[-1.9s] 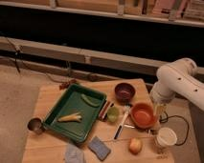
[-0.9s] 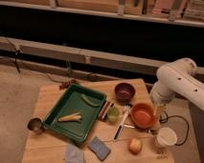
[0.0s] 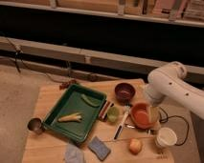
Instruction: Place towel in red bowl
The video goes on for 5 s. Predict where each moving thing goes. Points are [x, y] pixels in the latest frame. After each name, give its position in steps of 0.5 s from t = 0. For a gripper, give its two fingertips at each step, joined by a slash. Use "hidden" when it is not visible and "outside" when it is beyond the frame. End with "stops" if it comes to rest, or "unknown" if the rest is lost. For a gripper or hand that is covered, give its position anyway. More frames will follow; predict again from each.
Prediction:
red bowl: [143, 116] [143, 116] [143, 116] [144, 116] [144, 116] [145, 116] [145, 116] [145, 116] [145, 116] [146, 116] [147, 117]
dark purple bowl: [125, 92] [125, 92] [125, 92] [125, 92] [125, 92] [125, 92] [125, 92] [125, 92] [125, 92] [124, 92] [123, 96]
robot's right gripper: [151, 119]/[141, 91] [148, 118]/[138, 89] [144, 120]/[132, 92] [138, 119]/[127, 94] [138, 120]/[125, 96] [135, 122]/[123, 99] [136, 123]/[124, 100] [135, 123]/[122, 100] [135, 124]/[123, 102] [136, 124]/[123, 103] [134, 122]/[124, 107]

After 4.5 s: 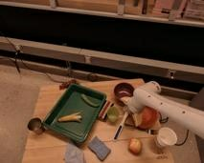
white dish brush: [123, 121] [124, 122] [124, 124] [124, 123] [123, 121] [123, 120] [123, 120] [122, 119] [123, 122] [125, 125] [125, 126]
red bowl: [146, 116] [147, 117] [149, 113] [152, 112] [153, 113] [154, 113] stops
dark purple bowl: [124, 92] [123, 96] [123, 101] [123, 104] [122, 103] [122, 102] [121, 101] [121, 100] [120, 98] [120, 96] [119, 96]
robot's right gripper: [136, 124]/[123, 103] [134, 122]/[124, 107] [132, 120]/[126, 111] [130, 117]/[129, 115] [130, 117]/[129, 115] [130, 116]/[129, 115] [130, 116]/[129, 114] [129, 115]/[128, 114] [129, 114]/[128, 112] [132, 107]/[131, 105] [136, 107]/[132, 101]

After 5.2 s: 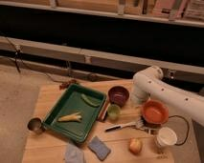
white dish brush: [125, 126] [125, 126] [125, 126] [125, 126] [125, 126] [125, 125] [124, 124] [123, 119] [120, 116] [120, 113] [119, 106]
red bowl: [155, 113] [155, 113] [155, 113] [155, 113] [155, 113] [155, 113] [155, 113] [155, 113] [152, 111] [148, 111] [148, 112]
green plastic cup: [113, 112] [113, 112] [113, 112] [113, 112] [113, 112] [113, 112] [113, 112] [114, 112] [114, 110] [112, 108] [113, 109]
robot's right gripper: [136, 112]/[131, 102] [135, 123]/[128, 103] [139, 125]/[133, 105] [140, 127]/[135, 108] [139, 129]/[133, 110] [137, 126]/[133, 114] [136, 120]/[135, 119] [135, 117]/[135, 116] [132, 111]/[131, 110] [130, 105]/[130, 104] [129, 99]/[129, 98]

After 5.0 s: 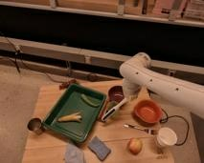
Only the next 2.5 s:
white dish brush: [119, 106] [121, 103] [131, 99] [138, 95] [137, 92] [136, 90]
green plastic cup: [113, 109] [117, 111] stops
robot's right gripper: [129, 99]/[129, 98] [133, 96]/[132, 95] [149, 95]/[148, 93] [152, 92]/[151, 91] [151, 89]/[151, 88] [148, 86]/[148, 85]

